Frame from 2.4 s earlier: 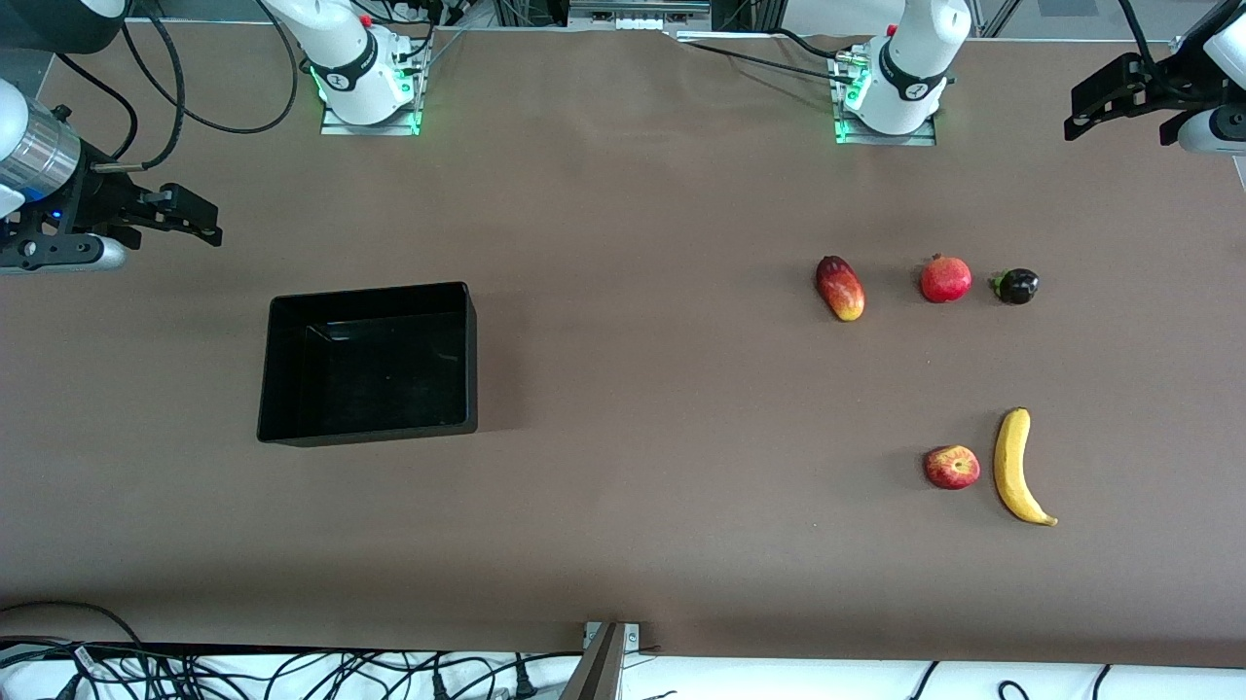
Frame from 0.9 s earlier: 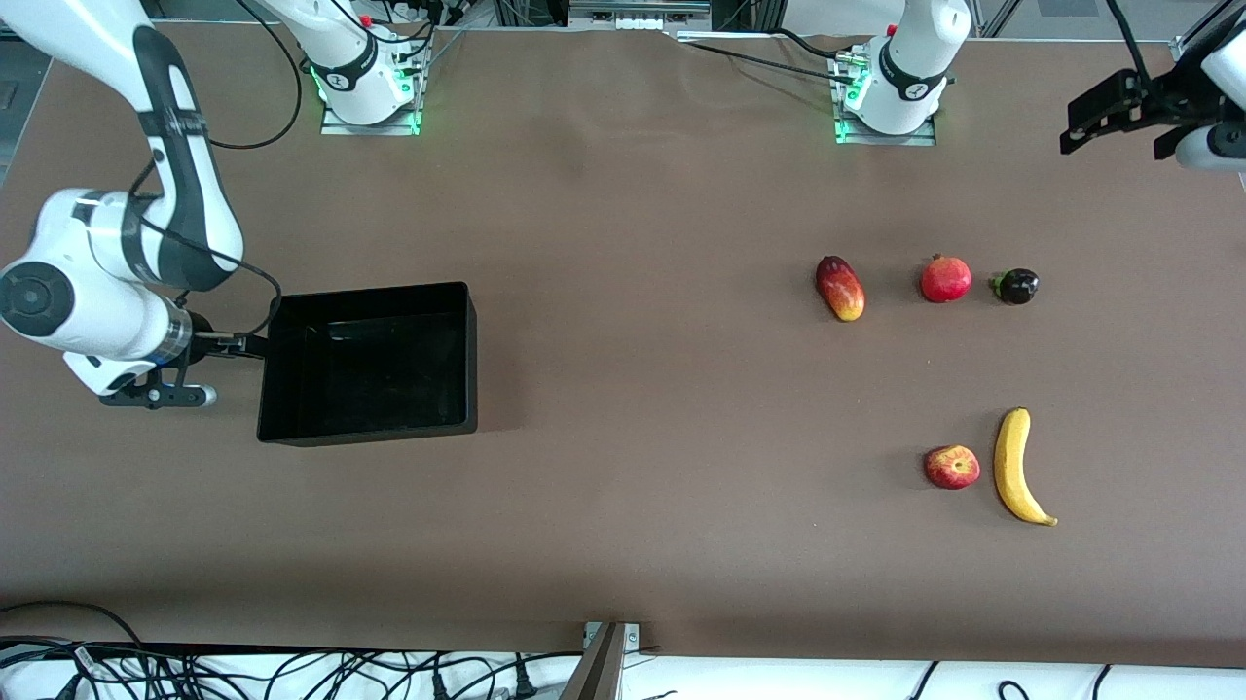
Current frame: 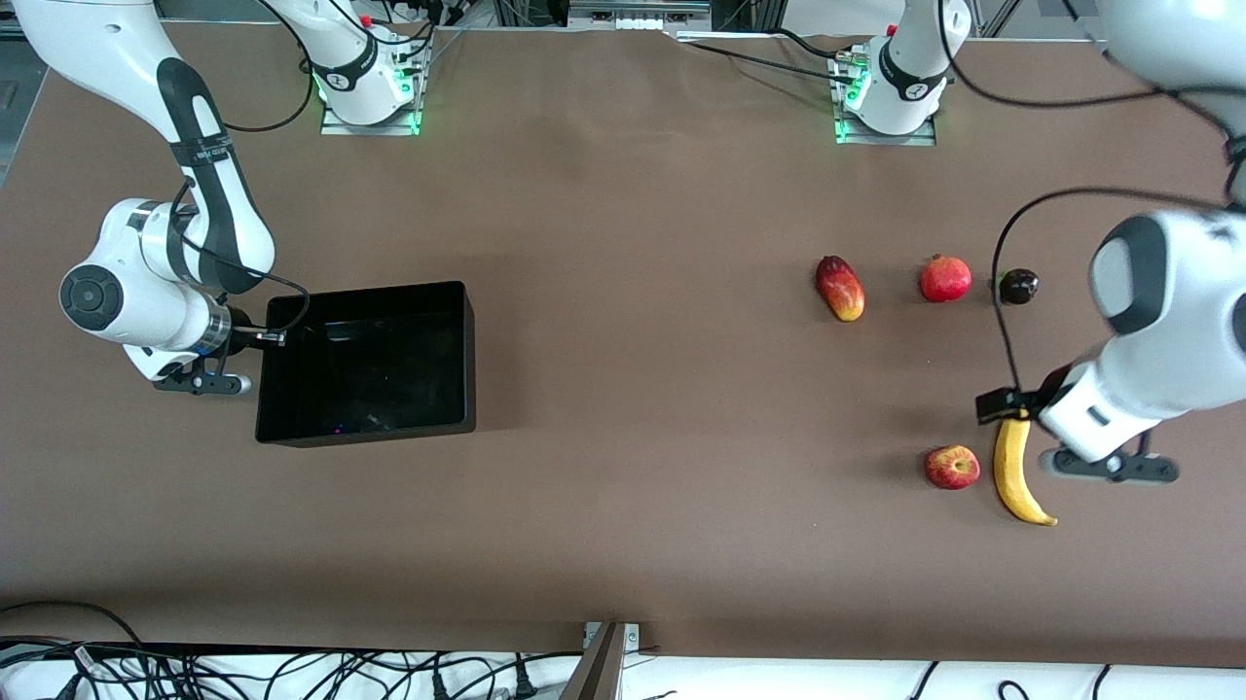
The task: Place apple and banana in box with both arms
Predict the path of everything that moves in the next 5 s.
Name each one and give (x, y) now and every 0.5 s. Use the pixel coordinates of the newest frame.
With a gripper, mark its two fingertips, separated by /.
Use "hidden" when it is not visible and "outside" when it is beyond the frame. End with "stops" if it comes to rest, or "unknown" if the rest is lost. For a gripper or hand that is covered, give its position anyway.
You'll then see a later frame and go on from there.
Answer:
black box: (368, 364) (423, 375) (561, 354) (671, 344) (692, 357) (708, 350) stops
red-yellow apple: (952, 467) (952, 467) (952, 467) (952, 467) (952, 467) (932, 434) (834, 377) (748, 332) hidden hidden hidden
robot's left gripper: (982, 418)/(1049, 422) (952, 475)/(1013, 482) (943, 484)/(1001, 490) (931, 482)/(985, 486) (930, 481)/(968, 482) (910, 448)/(951, 448) (813, 392)/(854, 380) (724, 356)/(762, 344) (671, 336)/(705, 324) (657, 332)/(689, 319) (650, 328)/(695, 310)
robot's right gripper: (262, 343)/(283, 345) (306, 360)/(309, 359) (463, 333)/(466, 333) (570, 319)/(573, 319) (598, 325)/(601, 325) (611, 320)/(614, 320) (550, 349)/(591, 351) (355, 352)/(416, 364) (201, 269)/(266, 277) (111, 209)/(182, 211) (125, 209)/(198, 209)

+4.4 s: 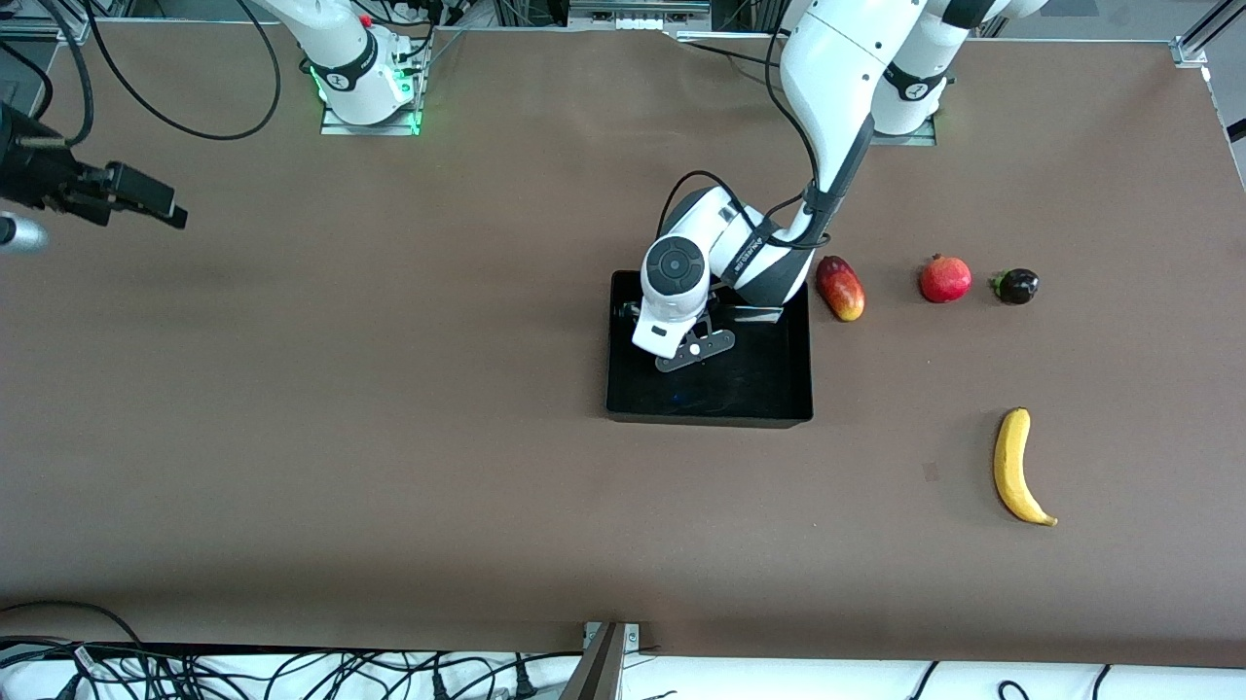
yellow banana: (1016, 469) (1016, 469) (1016, 469) (1016, 469) (1016, 469) (1016, 469) (1016, 469) (1028, 478) (1034, 427) (889, 356) (816, 357)
robot's left gripper: (657, 332)/(690, 319) (650, 329)/(694, 312) (688, 333)/(738, 312) (888, 388)/(951, 378) (1021, 443)/(1085, 450) (1007, 485)/(1066, 495) (999, 489)/(1054, 500) (1010, 492)/(1035, 497) (1018, 446)/(1043, 450) (864, 385)/(888, 378) (795, 398)/(818, 388)

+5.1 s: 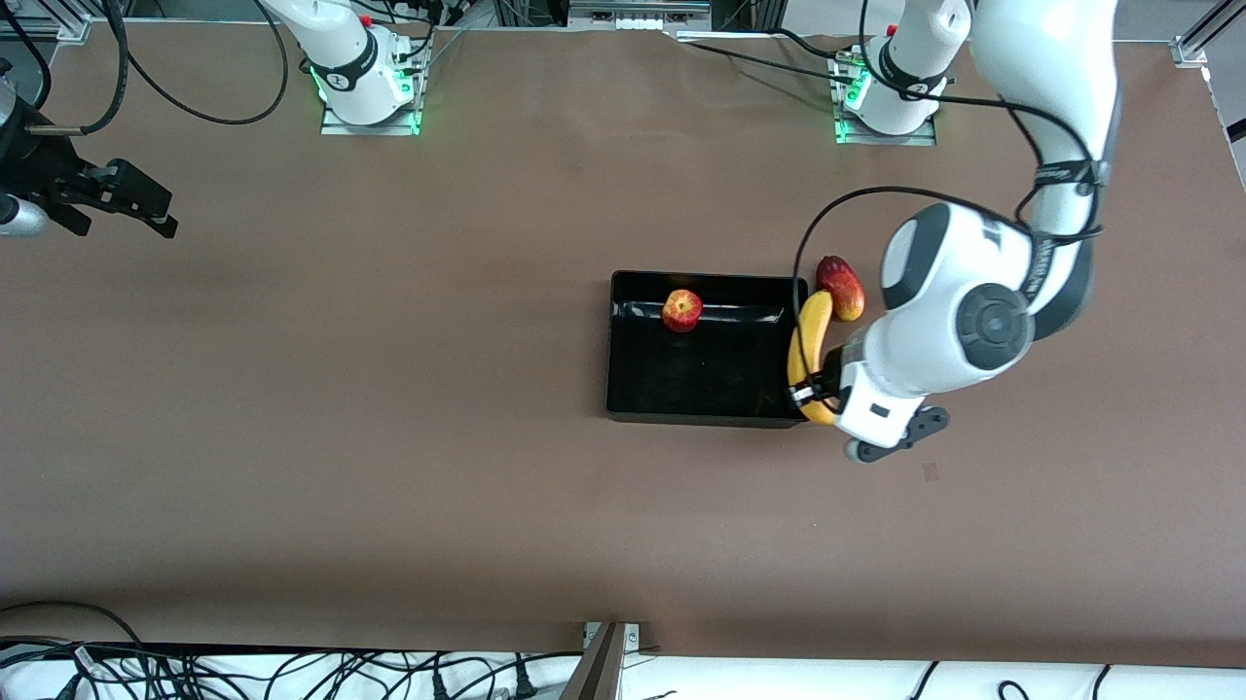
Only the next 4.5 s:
yellow banana: (810, 358) (787, 356) (765, 354) (744, 352) (740, 356) (736, 359) stops
robot's left gripper: (788, 398)/(811, 388) (733, 389)/(755, 381) (726, 385)/(747, 377) (720, 382)/(741, 376) (715, 387)/(736, 382) (716, 388)/(736, 382) (706, 389)/(746, 379) (748, 366)/(804, 352) (930, 270)/(1004, 275) (1082, 222)/(1170, 236)

